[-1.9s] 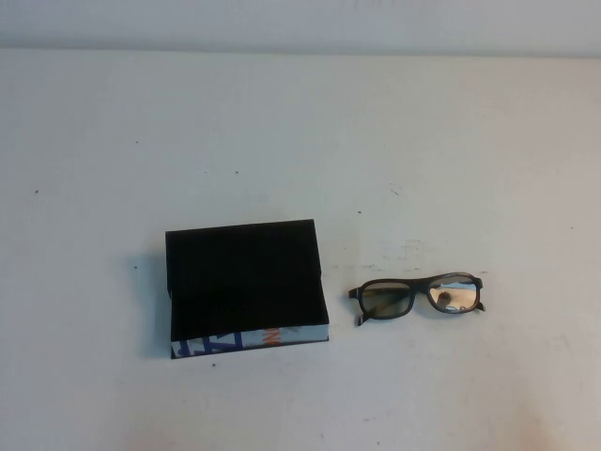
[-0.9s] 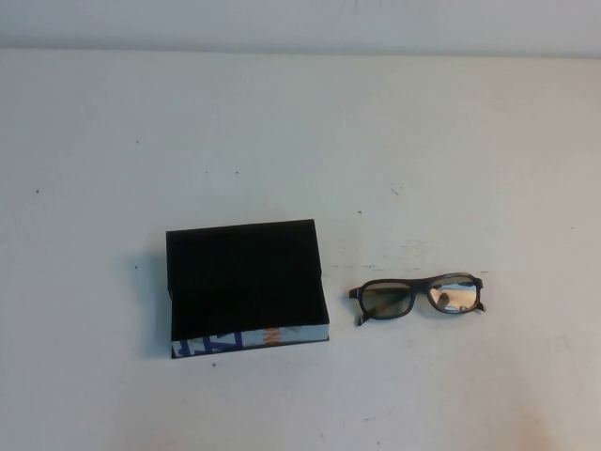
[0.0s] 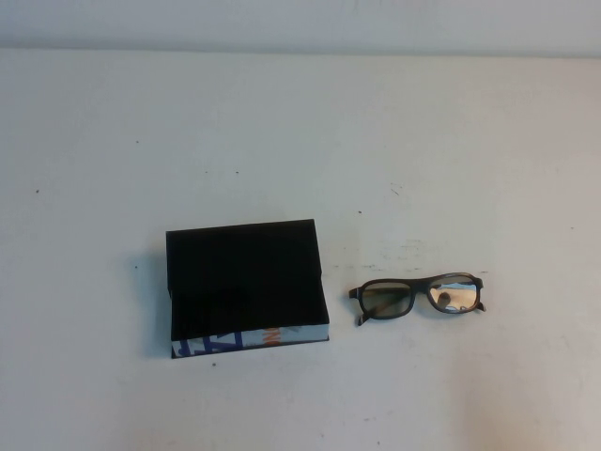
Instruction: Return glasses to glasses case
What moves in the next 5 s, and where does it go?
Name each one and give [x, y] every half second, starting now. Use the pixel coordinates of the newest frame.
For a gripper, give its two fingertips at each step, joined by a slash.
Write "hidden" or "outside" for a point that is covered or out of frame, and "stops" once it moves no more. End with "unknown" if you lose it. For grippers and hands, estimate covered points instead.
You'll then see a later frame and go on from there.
dark-framed glasses: [417, 297] [417, 297] [417, 297] [417, 297] [417, 297] [417, 297] [417, 297] [417, 297] [417, 299] [420, 297] [386, 294]
robot's right gripper: outside [582, 387]/[582, 387] [531, 380]/[531, 380] [456, 291]/[456, 290] [429, 291]/[425, 262] [428, 297]/[422, 269] [419, 305]/[413, 278] [419, 306]/[412, 280] [419, 303]/[415, 286] [421, 300]/[420, 297] [330, 249]/[329, 246]

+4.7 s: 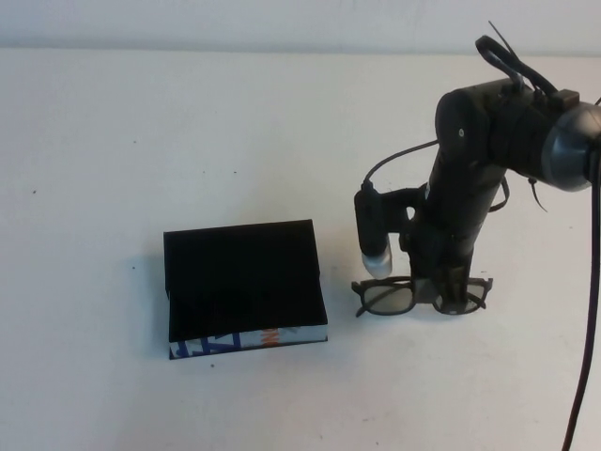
dark-framed glasses: [422, 295] [362, 294] [303, 293] [243, 291] [245, 307] [247, 312] stops
robot's left gripper: outside outside outside outside outside outside outside outside outside outside [122, 353]/[122, 353]
robot's right gripper: [421, 297]/[420, 295] [275, 264]/[274, 261] [257, 302]/[256, 299] [240, 293]/[240, 290] [245, 310]/[244, 308] [247, 323]/[244, 307] [251, 298]/[247, 270] [304, 215]/[305, 214] [317, 207]/[317, 207] [307, 203]/[307, 203] [314, 172]/[314, 172]

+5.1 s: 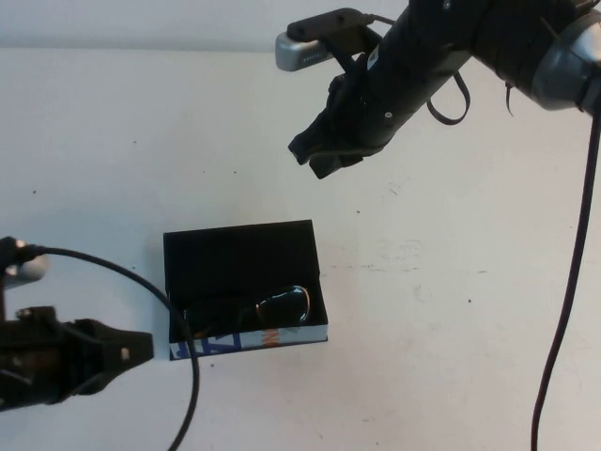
black glasses case: [246, 288] [246, 288] [246, 285] [246, 284] [246, 284] [242, 289] [239, 288] [239, 288] [236, 305] [235, 315] [235, 316]
robot's left gripper: [145, 346]/[145, 346] [208, 363]/[208, 363] [217, 354]/[217, 354] [217, 354]/[217, 354] [215, 353]/[215, 353] [215, 353]/[215, 353] [215, 354]/[215, 354] [215, 354]/[215, 354] [214, 352]/[214, 352] [201, 350]/[201, 350] [162, 343]/[162, 343]
robot's right gripper: [319, 168]/[319, 168] [300, 145]/[300, 145] [287, 170]/[287, 170] [285, 212]/[285, 212] [278, 211]/[278, 211] [271, 226]/[271, 226] [292, 216]/[292, 216] [280, 236]/[280, 236] [253, 236]/[253, 236] [245, 293]/[245, 293] [257, 330]/[257, 330]

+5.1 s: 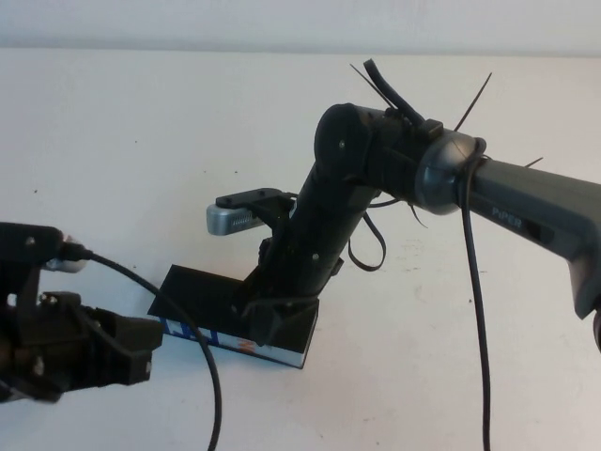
robot's left gripper: [159, 332]/[159, 333] [39, 231]/[39, 231] outside outside outside outside outside outside outside outside outside
robot's right gripper: [259, 335]/[259, 335] [259, 309]/[259, 309] [363, 361]/[363, 361] [509, 421]/[509, 421] outside outside outside outside stops

